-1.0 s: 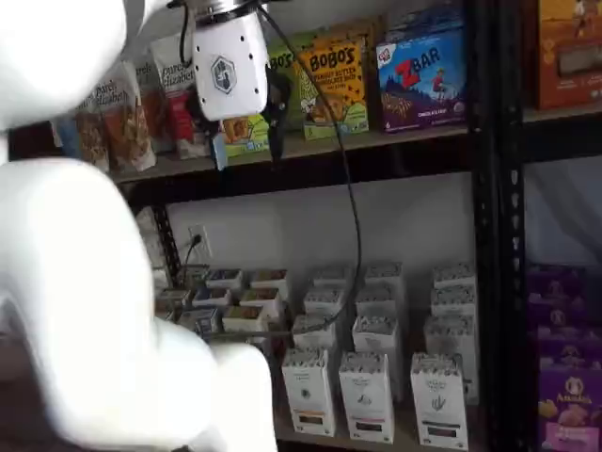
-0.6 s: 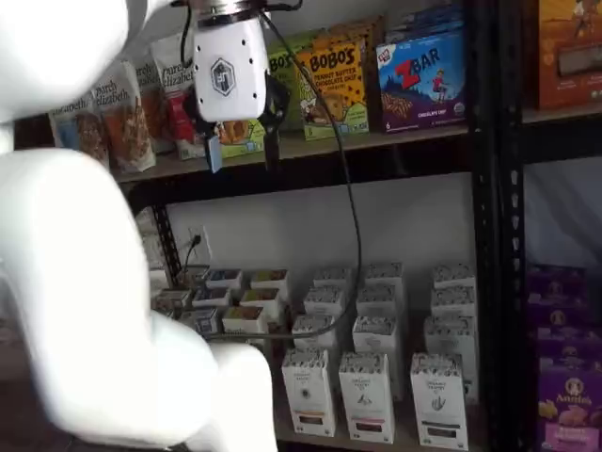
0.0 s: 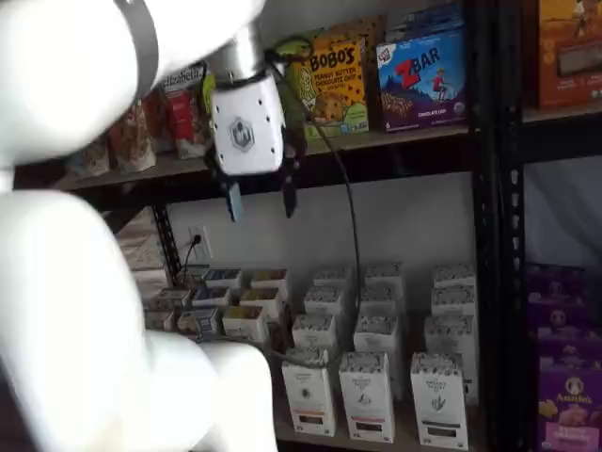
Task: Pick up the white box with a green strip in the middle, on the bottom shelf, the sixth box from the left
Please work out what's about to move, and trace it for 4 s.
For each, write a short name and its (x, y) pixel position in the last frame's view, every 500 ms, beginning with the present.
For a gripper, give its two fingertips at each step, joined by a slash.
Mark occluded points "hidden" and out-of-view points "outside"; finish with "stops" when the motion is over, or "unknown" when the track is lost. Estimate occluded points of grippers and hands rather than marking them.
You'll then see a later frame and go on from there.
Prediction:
gripper: (239, 212)/(289, 209) (269, 271)/(316, 269) (296, 316)/(342, 315) (317, 350)/(361, 350) (337, 371)/(380, 370) (344, 379)/(386, 380) (364, 379)/(404, 377) (386, 373)/(425, 369) (401, 366)/(439, 362)

